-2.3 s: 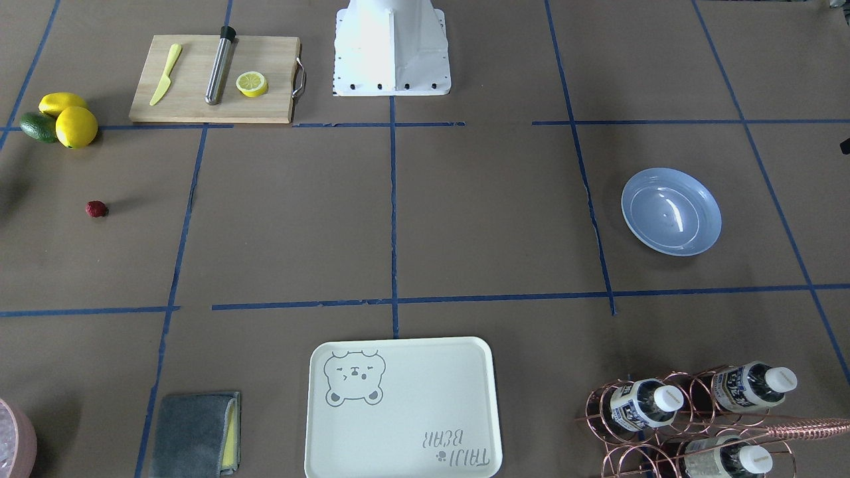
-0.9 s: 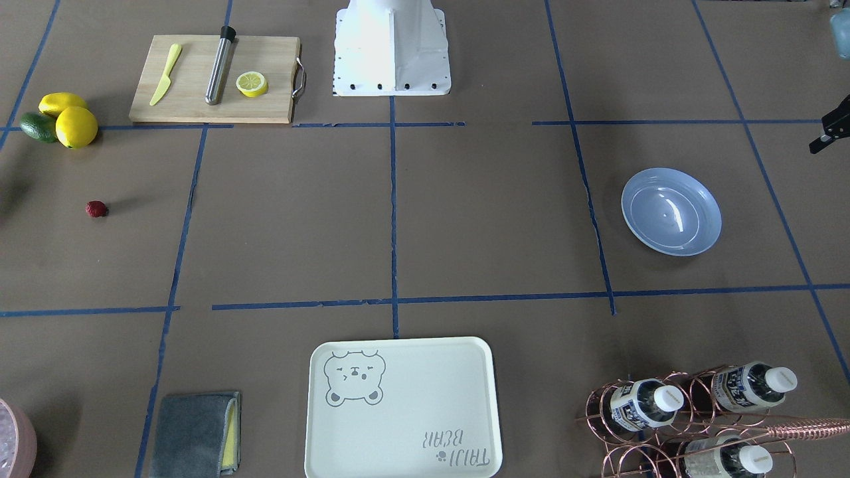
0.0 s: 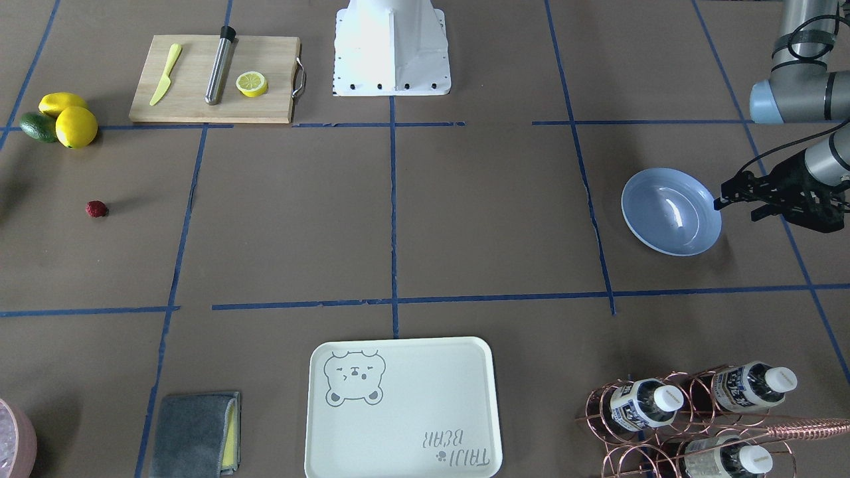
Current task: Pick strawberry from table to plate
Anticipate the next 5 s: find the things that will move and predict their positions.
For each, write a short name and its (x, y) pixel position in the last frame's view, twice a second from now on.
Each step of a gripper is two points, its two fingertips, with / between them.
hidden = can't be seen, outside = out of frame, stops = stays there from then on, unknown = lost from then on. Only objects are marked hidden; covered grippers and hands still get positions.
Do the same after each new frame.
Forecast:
blue plate: (671, 211) (666, 212) (661, 213) (642, 213) (535, 206) (428, 199) (399, 201) (390, 204) stops
robot's left gripper: (752, 217)/(716, 206) (736, 222)/(704, 212) (718, 224)/(701, 219) (696, 223)/(694, 222) (617, 215)/(615, 215) (472, 195)/(470, 195) (436, 195)/(434, 195) (435, 199)/(433, 199) (443, 198)/(420, 196) (446, 194)/(415, 191) (446, 193)/(415, 190)
robot's right gripper: outside outside outside outside outside outside outside outside (22, 181)/outside (102, 195)/(55, 201) (119, 202)/(72, 206)

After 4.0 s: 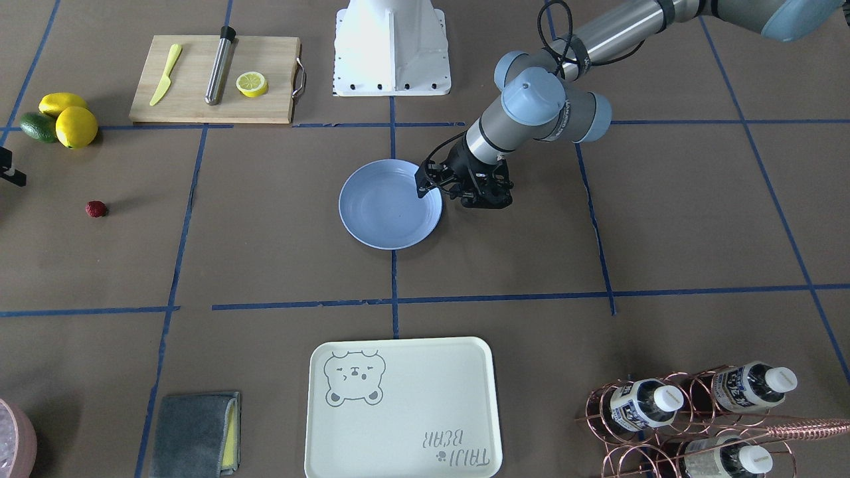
red strawberry: (96, 208) (96, 208) (96, 208) (96, 208) (96, 208) (140, 198) (245, 174) (319, 167) (352, 181) (386, 196) (389, 201)
robot's left gripper: (443, 198)/(420, 196) (446, 194)/(415, 191) (446, 193)/(415, 190) (447, 193)/(416, 190) (448, 193)/(416, 190) (447, 193)/(415, 189) (446, 188)/(414, 183) (456, 184)/(424, 180) (468, 182)/(437, 178) (476, 179)/(445, 175) (477, 180)/(445, 175)
robot's right gripper: (22, 181)/outside (102, 195)/(55, 201) (119, 202)/(72, 206) (118, 207)/(76, 210) (115, 212)/(83, 214) (111, 210)/(95, 211) (208, 191)/(193, 192) (360, 154)/(345, 156) (401, 176)/(386, 177) (400, 203)/(385, 203) (397, 211)/(382, 210)

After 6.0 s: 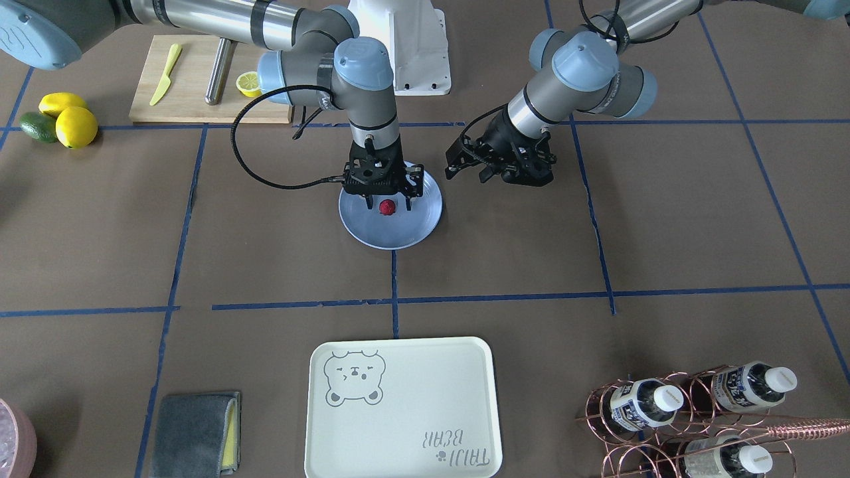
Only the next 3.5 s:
robot's left gripper: (477, 181)/(446, 177) (505, 181)/(473, 176) (612, 183)/(578, 174) (774, 177)/(727, 161) outside/(831, 149) outside/(839, 138) stops
robot's right gripper: (407, 210)/(373, 209) (374, 191)/(329, 191) (200, 182)/(149, 190) (12, 179)/outside outside outside stops

